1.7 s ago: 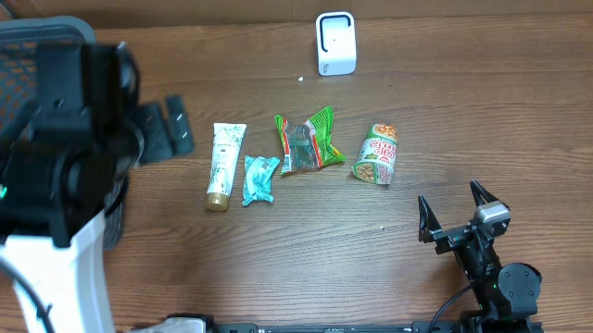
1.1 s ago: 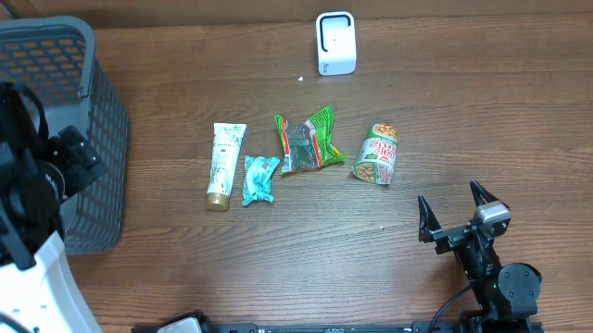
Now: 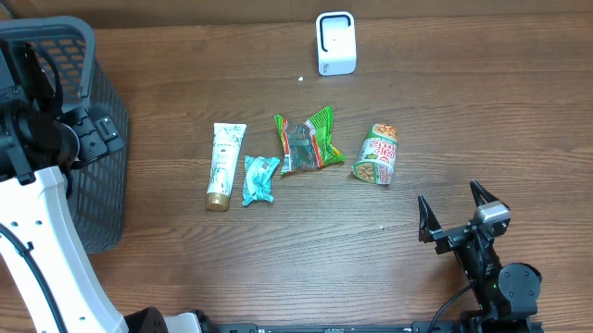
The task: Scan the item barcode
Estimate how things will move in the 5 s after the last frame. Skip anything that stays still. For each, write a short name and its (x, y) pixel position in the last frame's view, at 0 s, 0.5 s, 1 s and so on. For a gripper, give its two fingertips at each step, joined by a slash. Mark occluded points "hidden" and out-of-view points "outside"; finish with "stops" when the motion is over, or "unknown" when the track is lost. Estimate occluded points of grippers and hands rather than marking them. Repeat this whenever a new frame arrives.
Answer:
robot's right gripper: (420, 197)/(468, 182) (420, 197)/(468, 182) (420, 197)/(468, 182) (420, 197)/(468, 182) (420, 197)/(468, 182) (420, 196)/(468, 182) (419, 197)/(467, 182) (413, 200)/(458, 180) (412, 142)/(456, 130) (384, 111)/(415, 113) (372, 135)/(407, 144)

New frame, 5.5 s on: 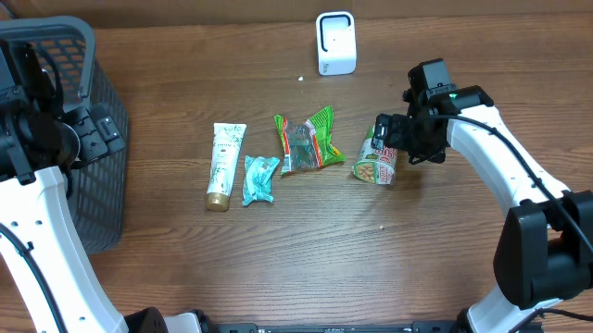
green and white cup noodles: (376, 154) (386, 156) (404, 158) (412, 158) (410, 158) (387, 154) (381, 153) (385, 155) (391, 157) stops
robot's right gripper: (373, 144)/(414, 153) (372, 151)/(413, 158) (394, 157)/(436, 165) (411, 148)/(449, 158) (407, 147)/(443, 157) (373, 160)/(407, 163) (364, 154)/(400, 159) (369, 148)/(405, 162) (376, 146)/(410, 164) (377, 161)/(405, 171) (378, 168)/(397, 164)

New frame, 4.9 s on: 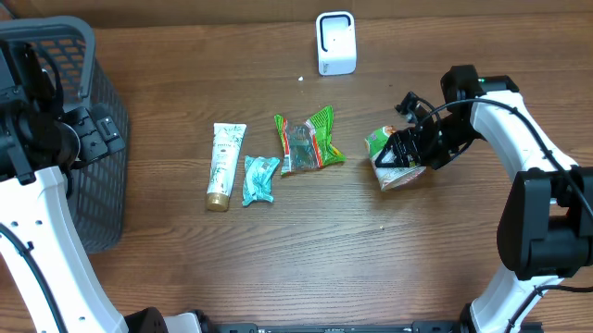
green and white cup noodles: (393, 158) (389, 160) (427, 139) (393, 162) (370, 177) (372, 168) (365, 179) stops
robot's right gripper: (378, 165)/(399, 164) (379, 169)/(395, 160) (421, 144)/(430, 138) (413, 139)/(423, 130) (390, 133)/(419, 132) (369, 162)/(400, 153) (352, 181)/(384, 157) (355, 185)/(389, 164) (354, 177)/(383, 157) (349, 183)/(379, 156) (356, 183)/(387, 158)

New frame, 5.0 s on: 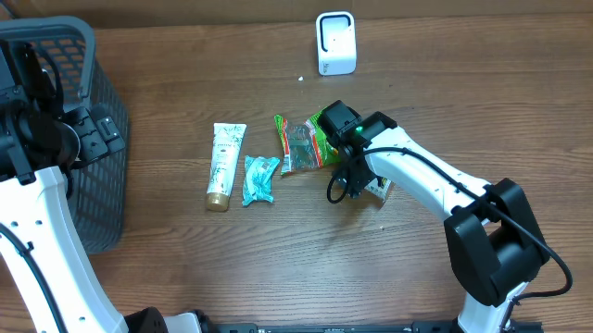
green and white cup noodles: (368, 178) (392, 162) (421, 151) (438, 152) (437, 151) (432, 149) (426, 147) (411, 148) (394, 151) (376, 153) (350, 160)
robot's right gripper: (356, 183)/(387, 158) (377, 166)/(412, 152) (404, 149)/(438, 148) (428, 147)/(461, 152) (400, 137)/(420, 147) (386, 146)/(406, 157) (401, 151)/(435, 162) (409, 134)/(448, 140) (394, 152)/(431, 150) (366, 160)/(391, 156) (335, 173)/(359, 165)

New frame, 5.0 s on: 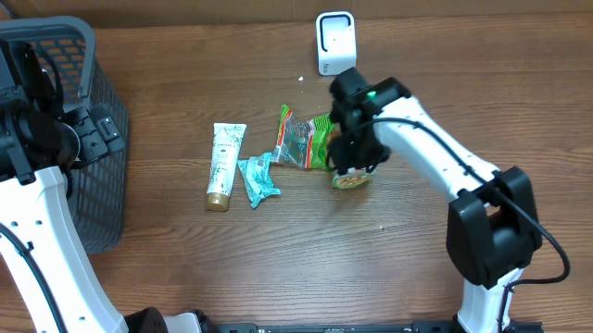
green and white cup noodles: (350, 160) (314, 170) (322, 169) (329, 174) (334, 179) (344, 183) (357, 185) (390, 146) (401, 88) (341, 36) (313, 8)
green snack bag: (305, 141) (294, 130) (294, 124) (295, 127) stops
robot's right gripper: (335, 173)/(359, 165) (293, 194)/(318, 181) (287, 173)/(319, 164) (324, 155)/(362, 156) (317, 167)/(356, 169) (322, 190)/(359, 192) (338, 191)/(368, 191) (398, 149)/(424, 137) (379, 112)/(406, 104) (311, 62)/(334, 59) (306, 15)/(316, 23)

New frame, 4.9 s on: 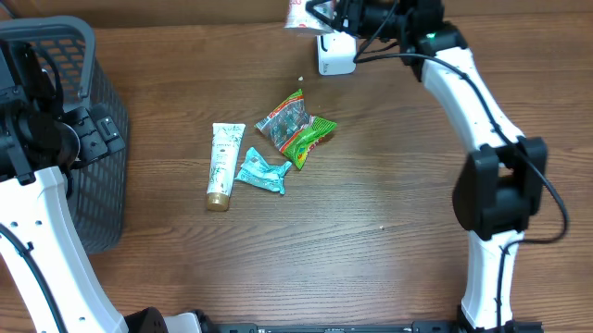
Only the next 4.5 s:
green and white cup noodles: (310, 4) (322, 24) (336, 15) (328, 27) (332, 28) (356, 34) (418, 72) (501, 127) (523, 162) (530, 168)
robot's right gripper: (309, 10)/(320, 15) (326, 20)/(334, 34) (335, 14)/(343, 28) (327, 32)/(334, 46) (336, 27)/(342, 40) (344, 39)/(350, 54) (435, 30)/(443, 48) (494, 117)/(520, 134) (511, 153)/(536, 171) (513, 118)/(552, 146)

